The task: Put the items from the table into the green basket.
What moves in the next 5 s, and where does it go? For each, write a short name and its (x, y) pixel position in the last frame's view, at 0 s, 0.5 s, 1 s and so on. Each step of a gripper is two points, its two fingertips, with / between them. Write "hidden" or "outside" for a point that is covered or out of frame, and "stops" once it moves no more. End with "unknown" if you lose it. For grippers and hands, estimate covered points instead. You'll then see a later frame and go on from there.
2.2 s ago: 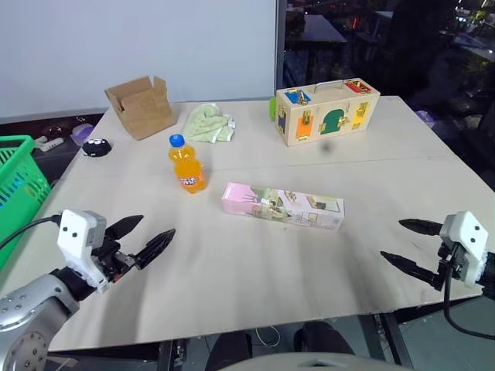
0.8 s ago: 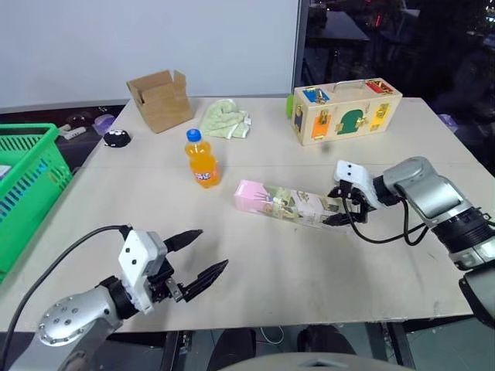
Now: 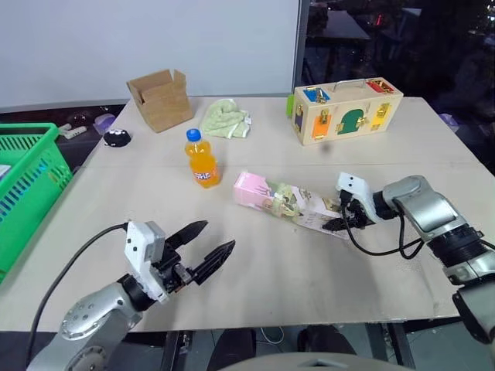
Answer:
long pink toy box: (292, 205) (271, 202) (251, 202) (226, 190) (148, 175) (58, 174) (7, 162) hidden (2, 176) (3, 137) hidden
orange soda bottle: (202, 160) (200, 160) (199, 160) (199, 160) (210, 158) (244, 152) (284, 148) (276, 147) (251, 148) (229, 151) (223, 152)
left gripper: (208, 222)/(235, 241) (222, 208)/(249, 218) (232, 196)/(257, 198) (213, 190)/(231, 189) (143, 177)/(159, 171) (76, 176)/(91, 168) outside outside outside (2, 133)/(15, 133) outside
right gripper: (326, 206)/(322, 227) (318, 216)/(309, 238) (307, 224)/(297, 252) (300, 210)/(296, 247) (277, 189)/(274, 226) (233, 177)/(228, 220) (211, 150)/(197, 189) (212, 113)/(185, 148) (217, 97)/(186, 131) (223, 97)/(193, 133) (231, 100)/(202, 136)

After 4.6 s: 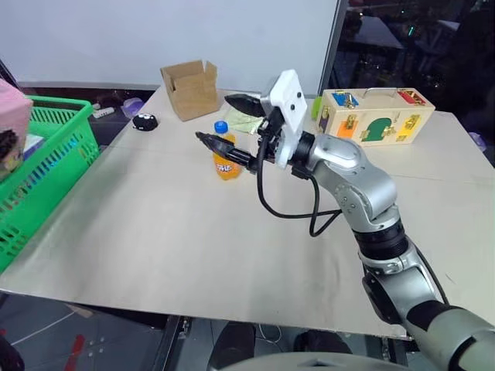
orange soda bottle: (225, 151) (223, 152) (224, 153) (206, 157) (189, 162) (191, 159) (180, 156) (79, 153) hidden hidden (6, 228)
left gripper: (2, 133)/(15, 133) outside (80, 122)/(124, 126) (134, 139)/(171, 147) (176, 154)/(208, 165) (179, 154)/(208, 163) (168, 153)/(200, 159) (66, 137)/(89, 137) outside outside outside
right gripper: (224, 97)/(195, 134) (232, 101)/(204, 136) (251, 114)/(225, 148) (274, 136)/(250, 168) (294, 153)/(272, 184) (293, 152)/(271, 183) (287, 152)/(266, 185) (240, 147)/(225, 191) (199, 138)/(189, 192) (197, 136)/(186, 187) (200, 134)/(187, 185)

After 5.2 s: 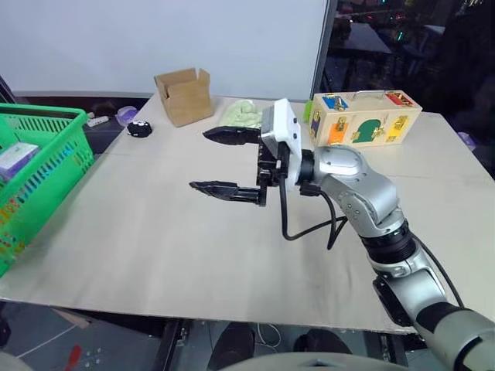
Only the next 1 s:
orange soda bottle: (6, 228) (2, 241) (4, 255)
right gripper: (203, 134)/(189, 184) (200, 130)/(184, 180) (226, 140)/(211, 185)

